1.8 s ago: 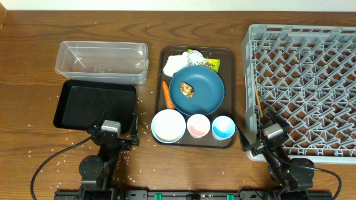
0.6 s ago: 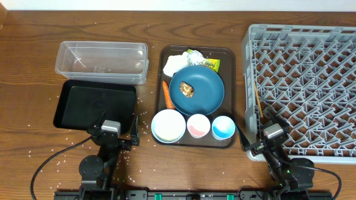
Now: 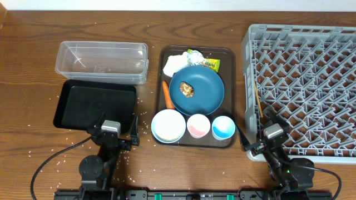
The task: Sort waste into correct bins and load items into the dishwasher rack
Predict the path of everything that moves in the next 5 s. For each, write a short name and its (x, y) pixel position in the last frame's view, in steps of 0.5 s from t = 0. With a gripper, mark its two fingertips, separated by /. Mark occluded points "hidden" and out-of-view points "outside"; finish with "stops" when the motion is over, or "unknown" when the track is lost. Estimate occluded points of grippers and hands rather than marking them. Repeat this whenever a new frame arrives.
robot's left gripper: (106, 112)/(135, 117) (106, 112)/(135, 117) (106, 112)/(135, 117) (106, 112)/(135, 117) (105, 104)/(136, 112) (101, 77)/(134, 83) (118, 64)/(146, 65) (134, 78)/(162, 79) (156, 91)/(179, 95) (176, 118)/(193, 124) (184, 121)/(192, 123)
robot's right gripper: (237, 126)/(264, 111) (237, 126)/(264, 111) (237, 126)/(264, 111) (237, 125)/(265, 111) (245, 119)/(275, 106) (252, 89)/(284, 82) (239, 68)/(267, 65) (227, 76)/(252, 76) (233, 81)/(258, 83) (258, 81)/(284, 90) (258, 82)/(285, 92)

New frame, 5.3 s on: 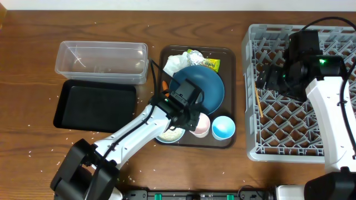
pink cup: (199, 125) (195, 111) (197, 87) (198, 66) (198, 66) (198, 64) (212, 60) (264, 70) (344, 102) (350, 119) (349, 119)
robot's left gripper: (190, 122)/(190, 122) (183, 107)/(184, 107) (177, 64)/(177, 64) (187, 65)/(187, 65) (188, 61)/(188, 61) (188, 61)/(188, 61) (188, 61)/(189, 60) (172, 51)/(178, 48) (172, 52)/(178, 48) (172, 52)/(178, 48) (180, 58)/(186, 57)
robot's right gripper: (258, 83)/(286, 92) (256, 82)/(283, 91) (221, 70)/(232, 64) (197, 82)/(196, 62) (198, 82)/(197, 64) (199, 82)/(199, 64) (202, 77)/(202, 64) (268, 68)/(281, 67) (348, 107)/outside (352, 115)/outside (355, 92)/outside

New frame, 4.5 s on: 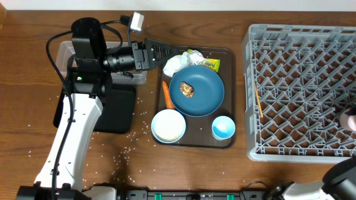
light blue cup: (224, 128) (224, 128) (224, 128) (221, 129) (218, 130) (198, 97) (191, 68) (191, 65) (191, 67) (192, 68) (201, 67)
robot's left gripper: (172, 52)/(178, 48) (180, 58)/(186, 57) (176, 88)/(193, 90) (198, 112)/(213, 120) (209, 126)/(211, 127) (188, 90)/(189, 91) (186, 62)/(186, 62) (185, 64)/(185, 64) (189, 65)/(189, 65) stops
robot's right gripper: (352, 115)/outside (355, 92)/outside (349, 77)/outside (328, 69)/(340, 86) (329, 71)/(343, 88) (312, 69)/(327, 83) (226, 63)/(236, 55) (207, 71)/(214, 55) (213, 79)/(214, 60) (203, 86)/(201, 64) (196, 84)/(197, 68)

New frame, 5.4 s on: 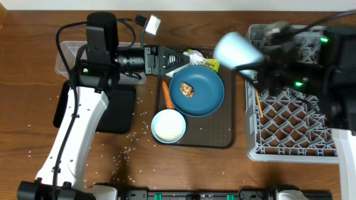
light blue cup: (238, 53) (322, 88) (323, 104) (316, 111) (313, 112) stops
dark blue plate: (196, 91) (196, 91) (196, 91) (196, 91) (196, 91) (196, 91) (196, 91) (197, 91) (199, 95) (203, 101) (204, 101)
brown food scrap: (187, 89) (187, 89) (187, 89) (187, 89) (187, 89) (187, 89) (187, 89) (187, 89) (190, 91) (195, 94) (196, 94)
robot's left gripper: (184, 58)/(189, 58) (183, 57)/(189, 57) (183, 57)/(189, 57) (183, 56)/(188, 57) (159, 81)/(175, 81) (156, 93)/(173, 95) (154, 98)/(172, 101) (162, 90)/(178, 93) (173, 96)/(178, 96) (177, 93)/(180, 94) (179, 97)/(181, 97)
robot's right gripper: (240, 67)/(253, 58) (317, 90)/(334, 101) (320, 102)/(336, 113) (312, 96)/(334, 113) (295, 59)/(320, 68) (286, 62)/(312, 71) (288, 60)/(315, 69) (288, 62)/(315, 71) stops

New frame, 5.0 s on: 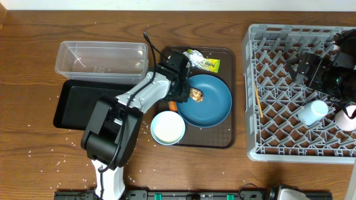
dark blue plate: (204, 101) (206, 99) (164, 88) (105, 101) (82, 94) (92, 85) (114, 81) (158, 76) (202, 70) (254, 65) (320, 60)
brown food scrap: (196, 94) (198, 92) (171, 83) (114, 98) hidden hidden hidden hidden hidden hidden hidden
robot's left gripper: (179, 97)/(181, 97) (181, 94)/(182, 94) (130, 90)/(130, 90) (58, 116)/(59, 116) (61, 95)/(62, 95) (63, 89)/(64, 89) (91, 71)/(92, 71) (160, 65)/(160, 65) (173, 63)/(174, 63) (163, 57)/(190, 62) (161, 61)/(189, 66)
robot's right gripper: (288, 64)/(315, 74) (288, 64)/(316, 74) (289, 64)/(317, 75) (289, 62)/(318, 72) (290, 62)/(318, 72) (290, 62)/(318, 72) (283, 56)/(309, 63) (230, 62)/(252, 53) (236, 57)/(237, 57) (281, 49)/(281, 49) outside

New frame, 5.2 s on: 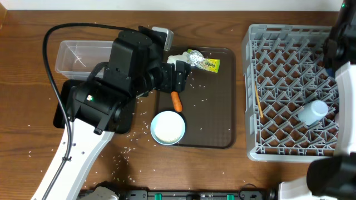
dark blue plate: (346, 58) hidden hidden (342, 51) (340, 48) stops
robot's left gripper: (161, 62)/(188, 67) (160, 64)/(188, 69) (159, 67)/(187, 72) (159, 67)/(187, 72) (159, 67)/(187, 72) (159, 68)/(186, 73) (118, 76)/(152, 77) (121, 81)/(154, 82) (162, 49)/(186, 59) (184, 46)/(201, 57) (194, 50)/(198, 52)
robot's right gripper: outside outside outside outside (333, 41)/(354, 27) (286, 48)/(313, 35) (223, 54)/(246, 50) (212, 54)/(230, 53) (257, 47)/(284, 50) (264, 63)/(292, 68) (264, 65)/(289, 69)

